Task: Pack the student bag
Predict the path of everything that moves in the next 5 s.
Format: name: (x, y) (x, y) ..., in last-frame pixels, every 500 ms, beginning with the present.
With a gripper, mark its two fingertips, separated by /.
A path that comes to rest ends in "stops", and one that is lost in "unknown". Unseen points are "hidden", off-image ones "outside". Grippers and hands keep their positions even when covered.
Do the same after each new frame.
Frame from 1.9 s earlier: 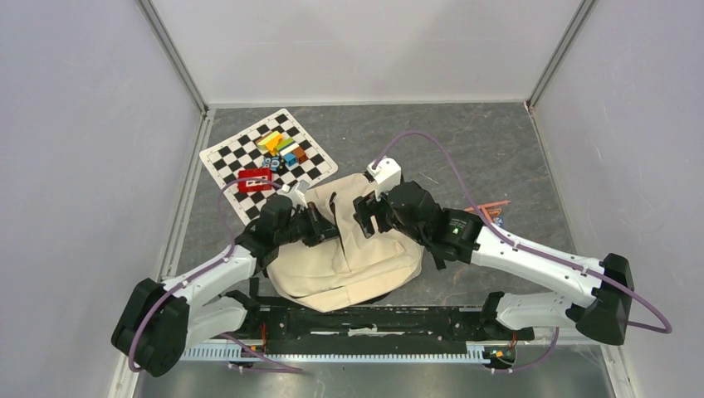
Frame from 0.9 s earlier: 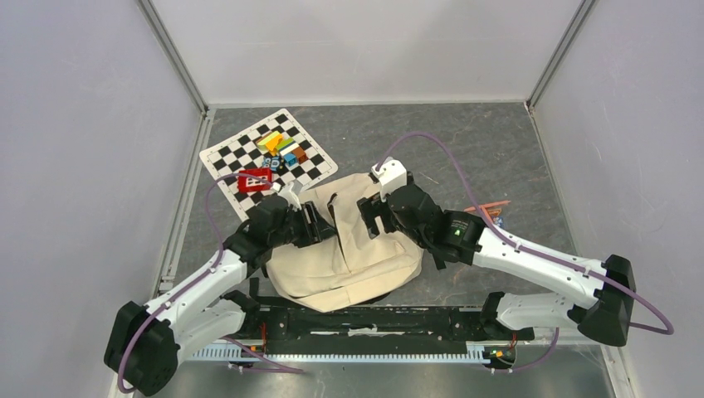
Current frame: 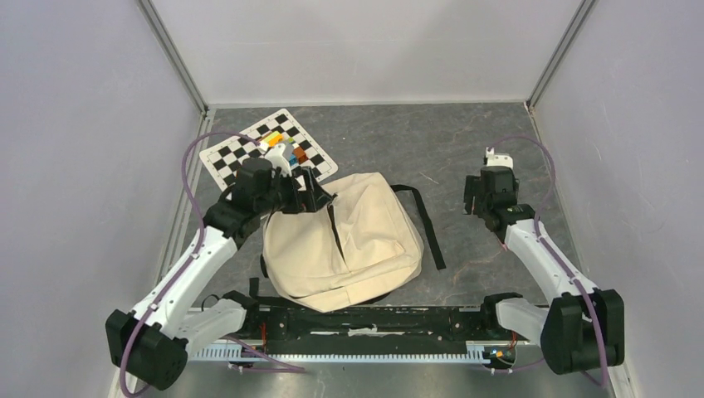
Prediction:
orange pen: (494, 230) (494, 230) (489, 230) (484, 231) (482, 228) (481, 220) (474, 206) (463, 204) (415, 196) (348, 208) (316, 218)
robot's left gripper: (305, 198)/(330, 197) (300, 193)/(323, 190) (299, 194)/(322, 191) (300, 195)/(322, 191) (300, 194)/(322, 191) (313, 206)/(331, 203) (317, 219)/(333, 215) (319, 223)/(331, 220) (325, 224)/(331, 222) (326, 223)/(326, 223) (325, 221)/(325, 221)
robot's right gripper: (471, 204)/(498, 206) (480, 215)/(495, 215) (482, 215)/(492, 215) (481, 215)/(485, 215) (478, 215)/(480, 215) (481, 195)/(483, 195) (472, 186)/(474, 186) (463, 186)/(464, 186) (407, 177)/(409, 176) (333, 191)/(335, 190) (311, 204)/(312, 203)

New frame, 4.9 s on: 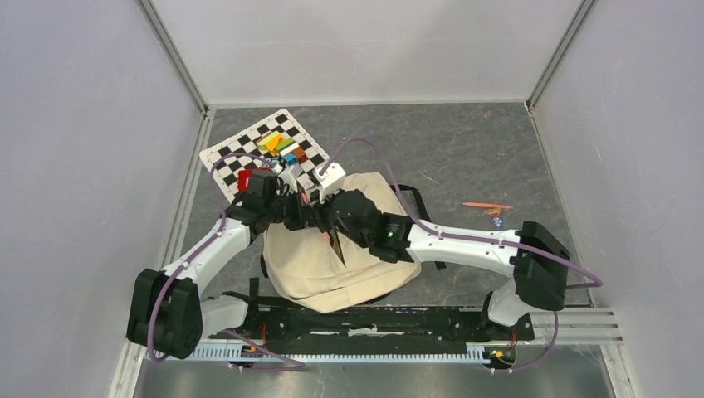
orange pen: (316, 218) hidden hidden hidden hidden (332, 232) stops
robot's right gripper: (308, 202)/(310, 201) (322, 211)/(324, 210) (337, 224)/(339, 222) (332, 227)/(346, 216) (370, 197)/(393, 184) (467, 199)/(493, 201) (491, 207)/(506, 211) (492, 209)/(502, 211) (493, 205)/(499, 206) (494, 204)/(498, 205) (457, 201)/(462, 201)

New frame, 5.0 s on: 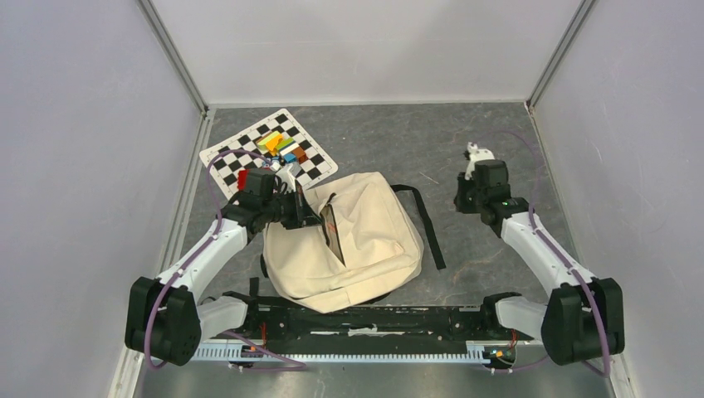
robot's right gripper: (456, 200)/(460, 200) (382, 189)/(386, 186) (322, 224)/(324, 220) (336, 234)/(337, 230) (336, 249)/(339, 236) (336, 232)/(347, 208) (360, 212)/(385, 189) (472, 203)/(505, 201) (480, 210)/(507, 213) (480, 217)/(502, 220) (471, 222)/(486, 225)

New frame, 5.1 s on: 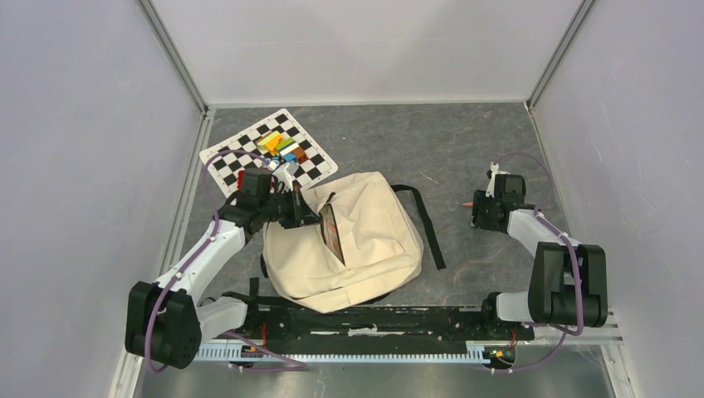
small blue and white item: hidden (481, 222) (482, 223) (467, 211) hidden hidden hidden hidden hidden hidden hidden
robot's right gripper: (471, 222)/(486, 225) (477, 219)/(488, 221) (479, 218)/(487, 219) (467, 210)/(474, 210) (372, 198)/(378, 194) (324, 228)/(330, 222) (337, 229)/(342, 224) (342, 228)/(349, 221) (333, 226)/(351, 211) (420, 190)/(448, 183) (473, 197)/(496, 206)

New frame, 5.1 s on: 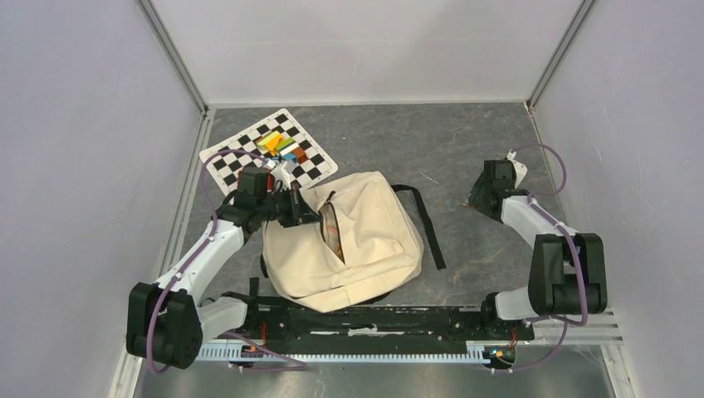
orange pen: (486, 203) (486, 203) (485, 200) (478, 205) (430, 198) (371, 193) (327, 209) (322, 208) hidden hidden hidden
robot's right gripper: (473, 202)/(493, 213) (478, 198)/(492, 208) (483, 202)/(485, 204) (475, 208)/(475, 208) (445, 195)/(445, 195) (365, 195)/(365, 195) (329, 211)/(329, 211) (326, 214)/(326, 214) (343, 232)/(343, 232) (344, 234)/(356, 227) (334, 226)/(354, 213)

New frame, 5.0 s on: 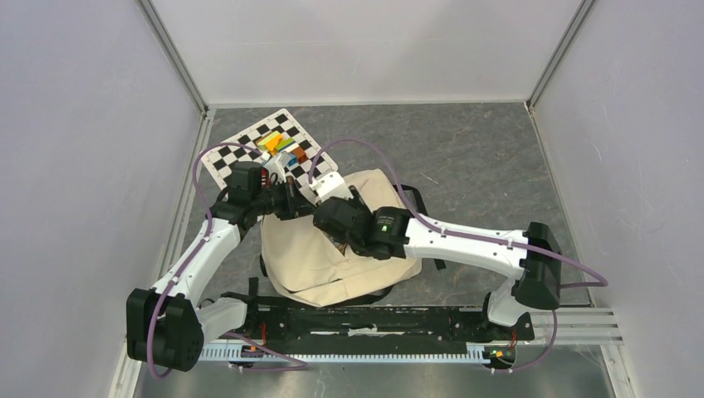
beige backpack: (341, 239) (341, 239) (341, 239) (342, 241) (342, 241) (343, 243) (343, 245) (346, 254) (347, 261) stops
robot's left gripper: (317, 209)/(317, 209) (317, 209)/(317, 209) (322, 214)/(322, 214) (322, 222)/(322, 222) (307, 213)/(325, 210) (314, 205)/(333, 200) (324, 219)/(331, 217) (328, 225)/(328, 225) (326, 230)/(326, 230) (324, 235)/(324, 235) (311, 240)/(322, 237)
robot's right gripper: (336, 224)/(354, 211) (338, 221)/(351, 212) (342, 219)/(342, 219) (344, 239)/(344, 239) (339, 226)/(356, 213) (338, 186)/(357, 175) (331, 199)/(348, 189) (326, 209)/(341, 202) (320, 216)/(335, 211) (319, 222)/(320, 222) (318, 212)/(318, 212)

